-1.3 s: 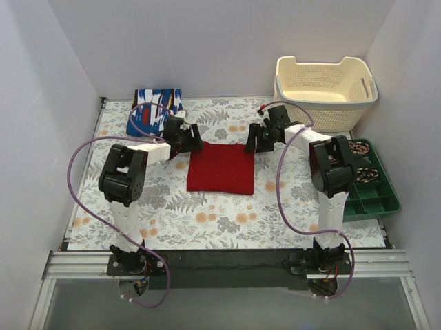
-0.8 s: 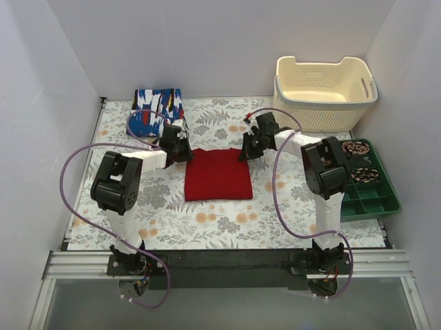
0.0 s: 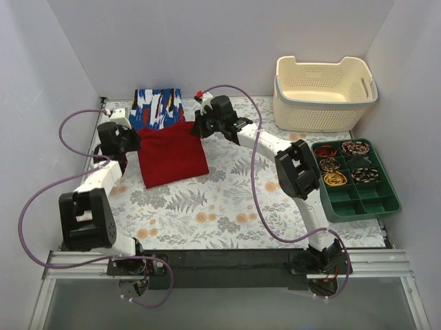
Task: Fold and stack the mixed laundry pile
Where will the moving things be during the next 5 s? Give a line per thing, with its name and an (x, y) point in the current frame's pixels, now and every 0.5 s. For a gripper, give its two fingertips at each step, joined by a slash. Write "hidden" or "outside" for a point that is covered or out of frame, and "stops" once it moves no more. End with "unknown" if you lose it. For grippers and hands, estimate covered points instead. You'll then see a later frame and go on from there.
folded red cloth: (172, 154) (156, 124) (154, 115) stops
robot's left gripper: (139, 136)/(139, 136) (123, 104)/(124, 104) (121, 92)/(121, 92) (123, 92)/(123, 92) (124, 90)/(124, 90) (126, 89)/(126, 89) (124, 89)/(125, 89) (115, 91)/(129, 90) (144, 96)/(157, 99) (160, 124)/(173, 128) (144, 100)/(161, 101)
robot's right gripper: (191, 131)/(191, 131) (177, 108)/(177, 108) (176, 95)/(176, 95) (179, 100)/(179, 100) (179, 98)/(179, 98) (179, 99)/(179, 99) (179, 102)/(194, 94) (197, 101)/(215, 90) (218, 102)/(235, 88) (253, 111)/(272, 101) (299, 119)/(321, 110)

